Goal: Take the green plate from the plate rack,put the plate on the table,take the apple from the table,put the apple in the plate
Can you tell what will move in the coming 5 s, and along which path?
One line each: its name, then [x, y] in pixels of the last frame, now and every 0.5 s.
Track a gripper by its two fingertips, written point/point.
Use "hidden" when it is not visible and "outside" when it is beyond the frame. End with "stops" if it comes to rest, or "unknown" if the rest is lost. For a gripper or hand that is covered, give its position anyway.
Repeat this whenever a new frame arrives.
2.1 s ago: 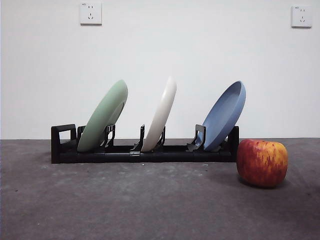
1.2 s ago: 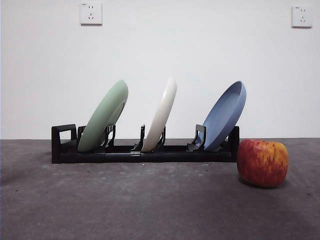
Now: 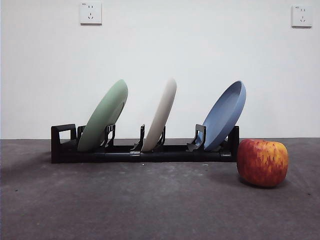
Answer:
green plate: [103, 116] [103, 116] [103, 116] [103, 116] [103, 115] [112, 82] [123, 33] hidden [79, 81] [131, 150] [144, 177]
left gripper: outside [57, 6]/[77, 1] [96, 43]/[116, 34] [108, 79]/[129, 73] [114, 87]/[128, 84] [130, 53]/[135, 55] [142, 6]/[146, 7] outside [119, 64]/[124, 66] [173, 147]/[177, 148] [183, 183]/[193, 188]

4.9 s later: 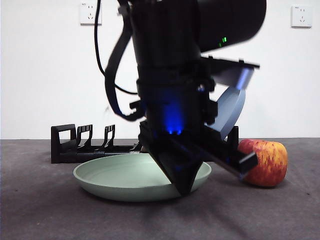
red-yellow apple: [262, 163] [262, 163] [262, 163] [262, 163] [262, 163] [262, 163] [243, 155] [177, 128] [147, 143] [150, 159] [151, 160]
left gripper: [183, 194]/[187, 196] [184, 143]/[216, 159] outside outside outside outside outside outside outside outside outside
right gripper: outside outside outside [294, 53]/[318, 68] [243, 113]/[294, 126] [232, 144]/[286, 151] [222, 146]/[268, 147] [157, 118]/[201, 124] [126, 134]/[170, 136] [129, 152]/[173, 150] [122, 145]/[177, 149]

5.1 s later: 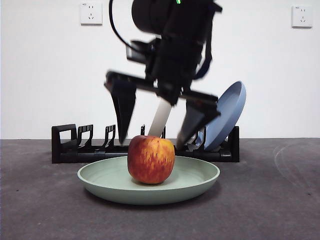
right gripper: [122, 144]/[178, 149] [129, 65]/[184, 77] [144, 0]/[198, 17] outside outside [302, 35]/[319, 50] stops

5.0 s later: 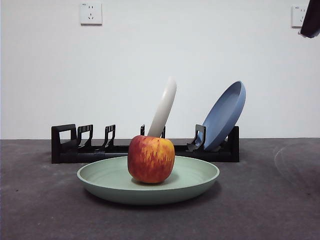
right gripper: [302, 35]/[319, 50] [278, 25]/[319, 37] outside outside outside outside outside outside outside outside outside

